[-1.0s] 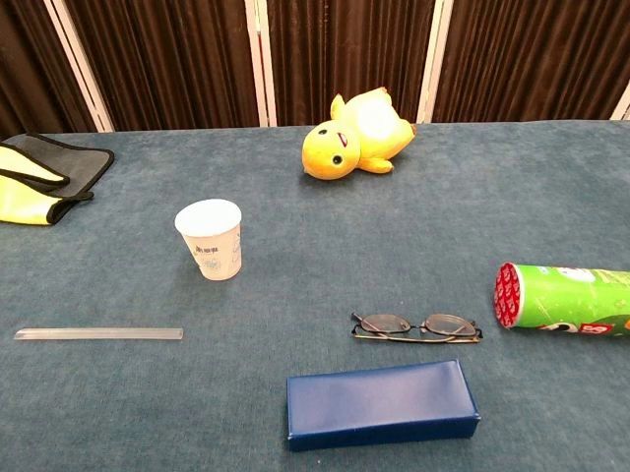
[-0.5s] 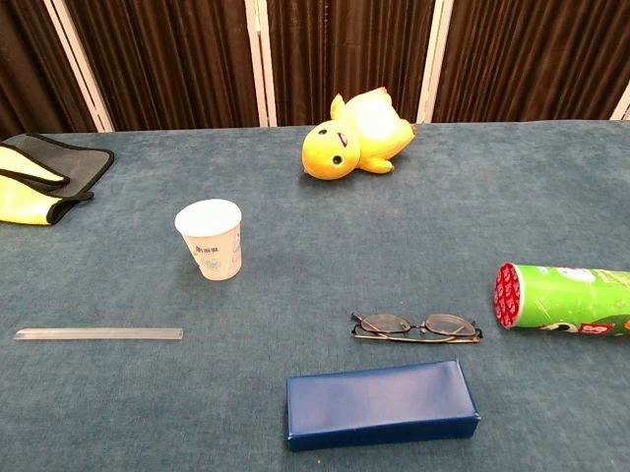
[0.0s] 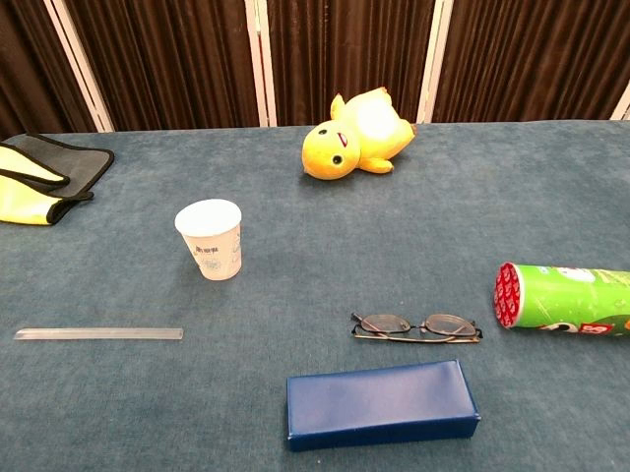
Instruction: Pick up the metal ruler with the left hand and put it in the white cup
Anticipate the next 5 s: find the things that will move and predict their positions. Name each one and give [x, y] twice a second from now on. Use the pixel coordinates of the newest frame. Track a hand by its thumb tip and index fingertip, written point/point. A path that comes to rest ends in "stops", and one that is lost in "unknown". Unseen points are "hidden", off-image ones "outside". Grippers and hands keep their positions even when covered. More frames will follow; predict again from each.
translucent plastic straw: [98, 333] [98, 333] [98, 333] [98, 333] [97, 333] [100, 319] [142, 208] [193, 153] [226, 145] [240, 165] [240, 200]
five-fingered robot hand: outside [27, 342]/[47, 302] [92, 337]/[105, 317] [103, 341]/[113, 323] [108, 342]/[116, 329] [114, 329]/[121, 318] [145, 212]/[149, 199] [196, 157]/[198, 145] [228, 152]/[229, 141] [235, 167]/[237, 154] [207, 175]/[215, 152]

